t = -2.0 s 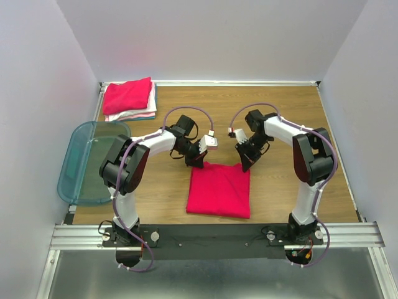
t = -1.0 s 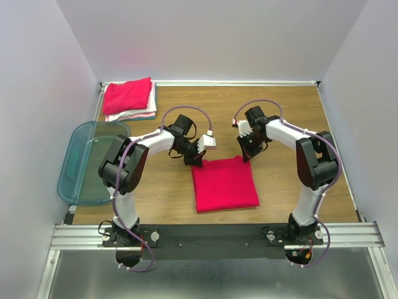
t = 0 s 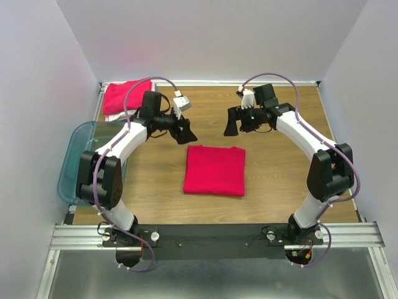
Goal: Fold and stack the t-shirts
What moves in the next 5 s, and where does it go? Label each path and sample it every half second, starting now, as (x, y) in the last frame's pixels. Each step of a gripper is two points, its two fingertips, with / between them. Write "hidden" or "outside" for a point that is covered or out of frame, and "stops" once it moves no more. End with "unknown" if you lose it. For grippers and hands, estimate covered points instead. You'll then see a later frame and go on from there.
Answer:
folded red t-shirt: (215, 171) (215, 171) (219, 156) (218, 155) (216, 154) (217, 149) (219, 148) (221, 147) (222, 146) stops
robot's left gripper: (191, 127)/(198, 139) (203, 152)/(210, 154) (202, 135)/(208, 137) (204, 154)/(211, 153) (213, 158)/(218, 162) (205, 165)/(209, 165) (195, 130)/(204, 138) (147, 79)/(165, 86) (140, 94)/(159, 100) (141, 101)/(160, 107) (148, 113)/(165, 116)
robot's right gripper: (224, 135)/(238, 131) (220, 153)/(230, 156) (223, 134)/(232, 138) (223, 151)/(230, 160) (218, 153)/(224, 161) (222, 163)/(227, 174) (224, 143)/(230, 151) (193, 142)/(204, 136) (190, 156)/(197, 150) (188, 161)/(195, 155) (195, 160)/(195, 160)

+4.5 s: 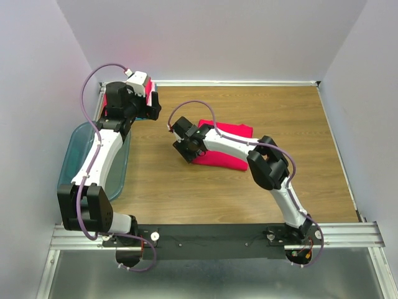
folded red t-shirt: (222, 146) (224, 146) (226, 147) (226, 147) (222, 148) (220, 148) (219, 148) (217, 142) (201, 113) (170, 87) (169, 84)
robot's left gripper: (141, 101)/(160, 107) (148, 113)/(165, 116) (163, 126)/(176, 124) (183, 137)/(194, 132) (196, 147)/(206, 139) (198, 143)/(203, 137) (201, 138)/(205, 135) (203, 130)/(203, 130) (191, 100)/(191, 100) (168, 74)/(168, 74) (162, 70)/(162, 70)
robot's right gripper: (188, 161)/(195, 155) (195, 160)/(195, 160) (202, 155)/(202, 155) (202, 152)/(202, 152) (197, 148)/(197, 148) (194, 148)/(194, 148) (192, 145)/(192, 145) (190, 147)/(202, 141) (217, 135)/(234, 127) (223, 139)/(240, 131) (223, 139)/(240, 131)

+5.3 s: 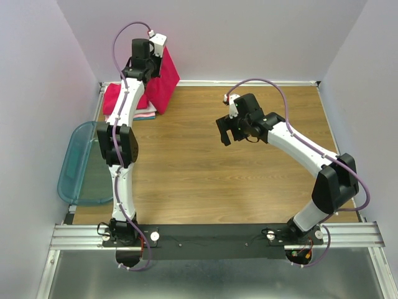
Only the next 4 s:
folded red t-shirt: (162, 81) (157, 76) (152, 72) (139, 79) (131, 85) (128, 89) (126, 92) stops
robot's left gripper: (156, 68)/(156, 68) (150, 65)/(150, 65) (146, 57)/(146, 57) (129, 61)/(129, 61) (119, 72)/(119, 72) (110, 71)/(116, 74) (87, 63)/(104, 68) (110, 64)/(129, 71) (167, 107)/(182, 119)
robot's right gripper: (223, 140)/(240, 131) (223, 141)/(240, 133) (222, 142)/(239, 134) (221, 143)/(238, 135) (220, 145)/(236, 137) (219, 146)/(235, 139) (220, 146)/(236, 139) (237, 134)/(254, 129) (265, 144)/(283, 143)

